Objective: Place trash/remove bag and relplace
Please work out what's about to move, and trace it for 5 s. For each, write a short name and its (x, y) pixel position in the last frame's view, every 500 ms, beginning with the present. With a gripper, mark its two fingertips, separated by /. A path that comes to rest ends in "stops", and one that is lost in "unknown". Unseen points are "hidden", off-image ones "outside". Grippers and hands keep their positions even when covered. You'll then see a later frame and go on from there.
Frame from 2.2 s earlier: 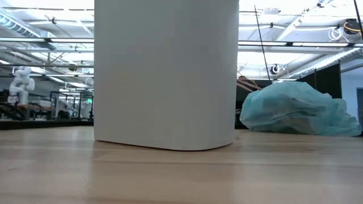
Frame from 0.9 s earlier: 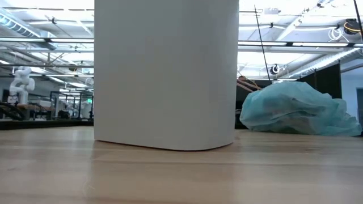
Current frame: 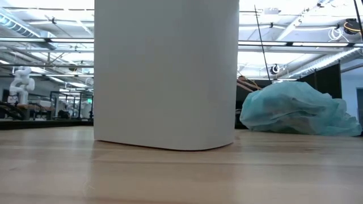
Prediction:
white trash bin: (166, 69) (166, 69) (167, 68) (167, 67) (169, 66) (174, 67) (178, 69) (180, 69) stops
right gripper: outside outside outside outside outside outside outside outside (253, 6)/(255, 8) (265, 5)/(270, 7) (267, 5)/(271, 8)

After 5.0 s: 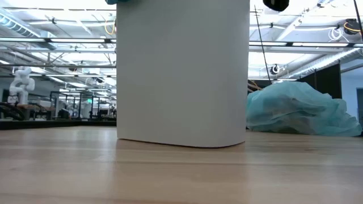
white trash bin: (182, 69) (183, 69) (185, 69) (185, 69) (186, 69) (187, 69) (187, 69) (190, 69) (194, 70) (197, 70) (197, 70)
empty teal bin liner: (178, 2) (182, 2) (185, 3) (189, 4) (192, 5) (193, 5) (193, 6) (195, 6) (198, 6) stops
right gripper: (267, 5)/(271, 8) (258, 4)/(262, 6) (252, 4)/(255, 6) (254, 8)/(257, 10) (257, 12)/(259, 14) outside outside outside outside outside outside

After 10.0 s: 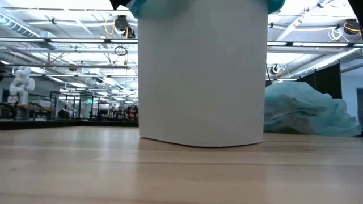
white trash bin: (202, 70) (206, 70) (209, 69) (211, 69) (211, 69) (210, 69) (211, 69) (213, 69) (216, 69) (218, 69) (221, 69)
empty teal bin liner: (205, 7) (206, 6) (208, 5) (209, 4) (209, 4) (209, 4) (210, 4) (212, 4) (213, 3) (215, 3) (218, 3)
left gripper: (144, 13)/(146, 11) (146, 16)/(148, 15) (149, 20)/(151, 18) (151, 25)/(152, 23) (150, 34)/(152, 32) (150, 33)/(152, 31) (151, 27)/(153, 25) (155, 27)/(157, 26) (160, 27)/(162, 26) (164, 28)/(166, 26) (168, 28)/(170, 26)

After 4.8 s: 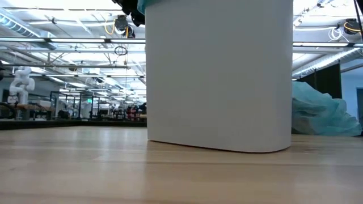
white trash bin: (220, 69) (223, 69) (226, 69) stops
empty teal bin liner: (216, 3) (220, 2) (223, 2) stops
left gripper: (167, 28)/(169, 26) (169, 28)/(171, 26) (170, 28)/(172, 26) (170, 28)/(173, 26) (171, 28)/(174, 26) (171, 28)/(174, 26) (171, 28)/(174, 26) (171, 28)/(174, 26) (171, 28)/(174, 26) (171, 32)/(173, 30) (167, 40)/(170, 38)

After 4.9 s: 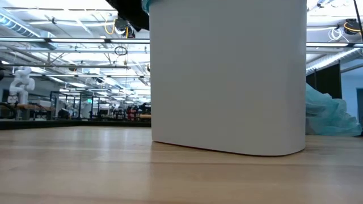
white trash bin: (229, 69) (225, 69) (223, 69) (219, 69) (216, 69) (195, 69) (183, 70) stops
empty teal bin liner: (226, 2) (223, 3) (222, 3) (219, 4) (217, 5) (197, 8) (186, 11) stops
left gripper: (168, 38)/(171, 36) (162, 46)/(165, 44) (157, 55)/(160, 52) (151, 58)/(153, 56) (137, 46)/(152, 39) (124, 32)/(140, 20) (110, 24)/(126, 10) (83, 38)/(104, 17) (74, 65)/(99, 44) (89, 66)/(101, 55) (101, 62)/(102, 59)
right gripper: outside outside (293, 21)/(295, 24) (292, 15)/(295, 17) (301, 8)/(324, 21) (268, 28)/(316, 38) (253, 31)/(291, 32) (267, 19)/(293, 34) (275, 42)/(299, 63) (273, 59)/(285, 70) (272, 67)/(273, 69)

